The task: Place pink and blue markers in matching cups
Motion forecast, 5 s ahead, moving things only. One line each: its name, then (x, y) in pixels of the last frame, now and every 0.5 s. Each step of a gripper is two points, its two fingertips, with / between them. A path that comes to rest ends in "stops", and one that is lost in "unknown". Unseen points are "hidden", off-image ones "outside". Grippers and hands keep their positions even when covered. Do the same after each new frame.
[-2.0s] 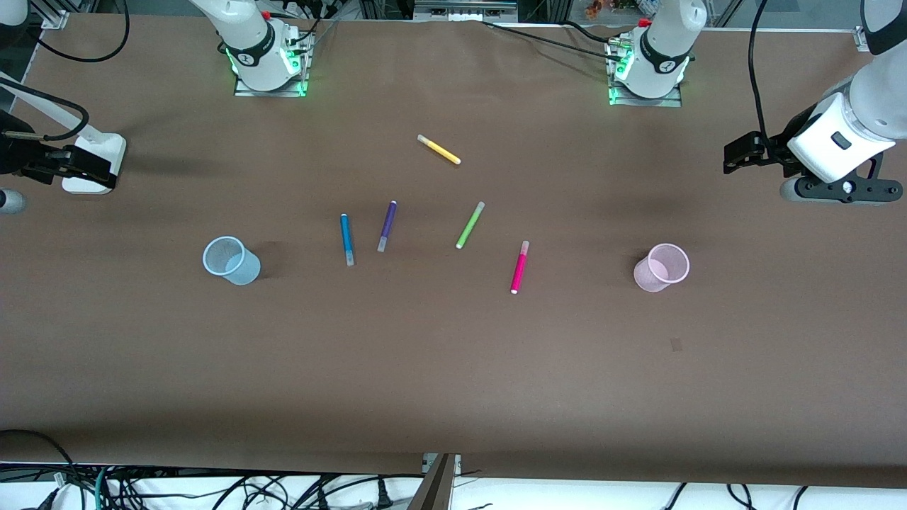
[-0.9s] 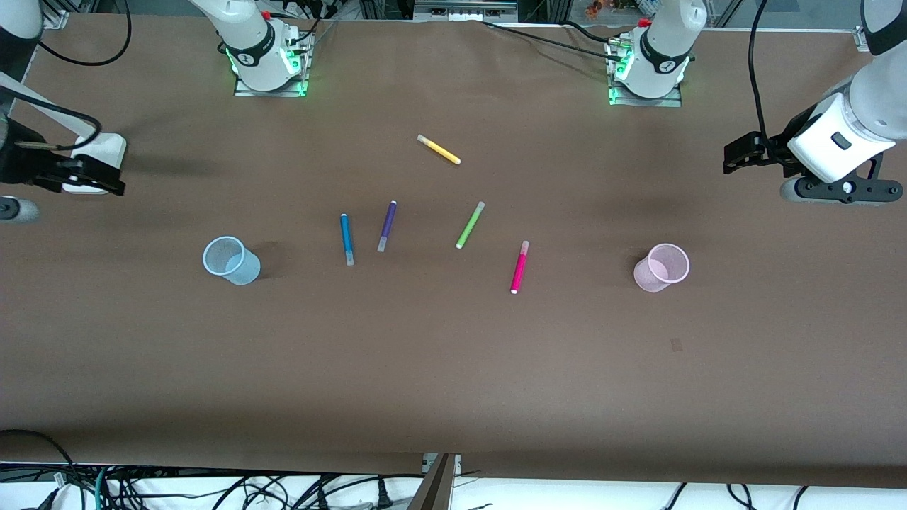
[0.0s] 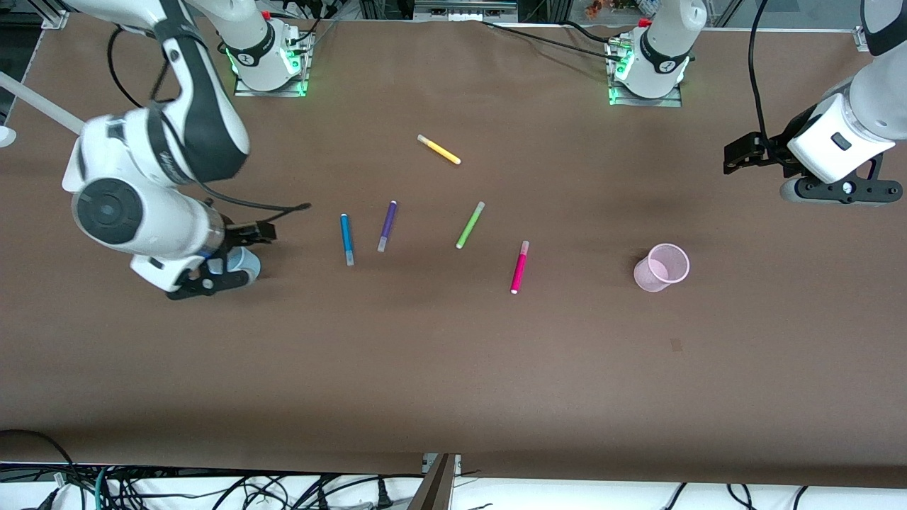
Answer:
blue marker: (347, 239) (347, 239) (347, 239) (347, 239) (346, 239) (344, 242) (322, 249) (278, 256) (240, 264) (223, 262) (225, 256)
pink marker: (520, 268) (520, 268) (520, 268) (520, 268) (520, 268) (520, 268) (520, 268) (521, 268) (527, 270) (555, 272) (623, 248)
robot's left gripper: (727, 168)/(781, 171) (717, 174)/(770, 177) (653, 197)/(704, 199) (570, 217)/(616, 216) (507, 231)/(547, 232) (502, 240)/(539, 243) (506, 253)/(542, 258) (506, 257)/(539, 262) (521, 263)/(528, 264) (544, 262)/(551, 263) (619, 240)/(627, 241)
robot's right gripper: (219, 249)/(266, 240) (274, 271)/(315, 262) (311, 263)/(350, 259) (323, 262)/(359, 258) (334, 263)/(353, 261) (341, 265)/(348, 265) (332, 274)/(339, 272) (274, 275)/(281, 270) (254, 273)/(257, 266) (239, 267)/(240, 260) (244, 259)/(244, 252)

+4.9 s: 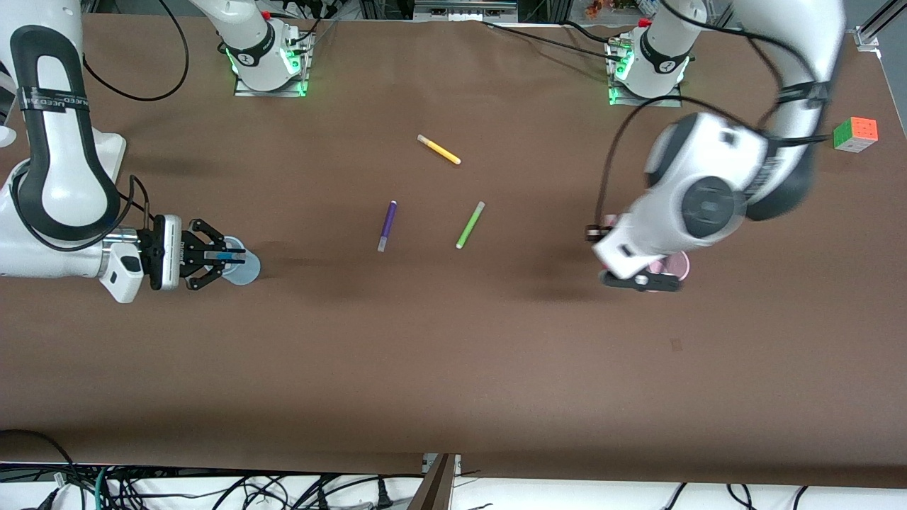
pink marker: (616, 245) (659, 265) (661, 267) (655, 264) (660, 260) (664, 258) (660, 265) stops
robot's left gripper: (602, 241)/(610, 242) (672, 248)/(679, 253) (660, 271)/(664, 278) (658, 257)/(660, 265) (651, 252)/(653, 259) (662, 254)/(664, 261) (666, 249)/(672, 270) (680, 248)/(696, 288) (702, 242)/(736, 276) (715, 201)/(771, 217) (706, 190)/(763, 197)
robot's right gripper: (243, 261)/(243, 253) (242, 252)/(242, 245) (236, 254)/(237, 240) (213, 271)/(223, 231) (191, 264)/(223, 242) (186, 235)/(229, 235) (144, 215)/(193, 216) (71, 180)/(125, 186) (60, 157)/(116, 162) (63, 166)/(119, 171) (62, 168)/(117, 173)

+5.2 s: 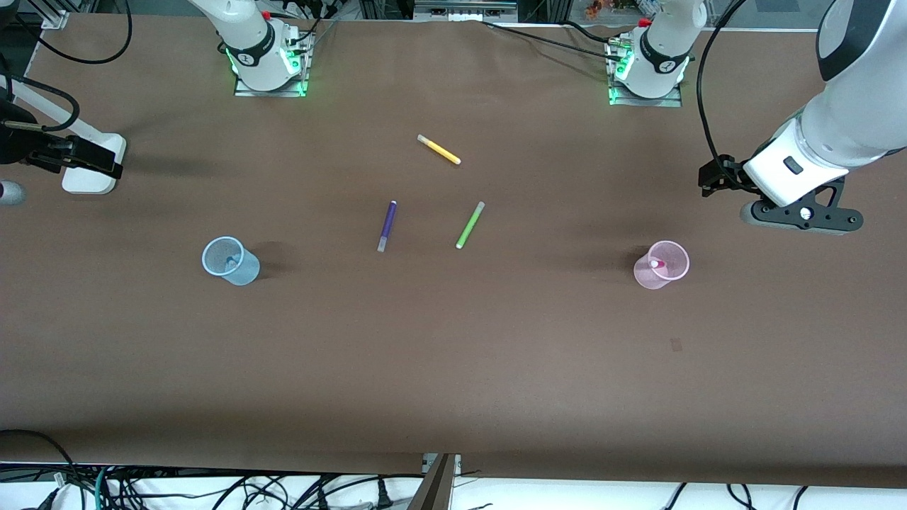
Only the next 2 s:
robot's left gripper: (706, 191)/(763, 197) (700, 192)/(758, 198) (716, 175)/(773, 184) (707, 163)/(762, 173) (706, 168)/(759, 177)

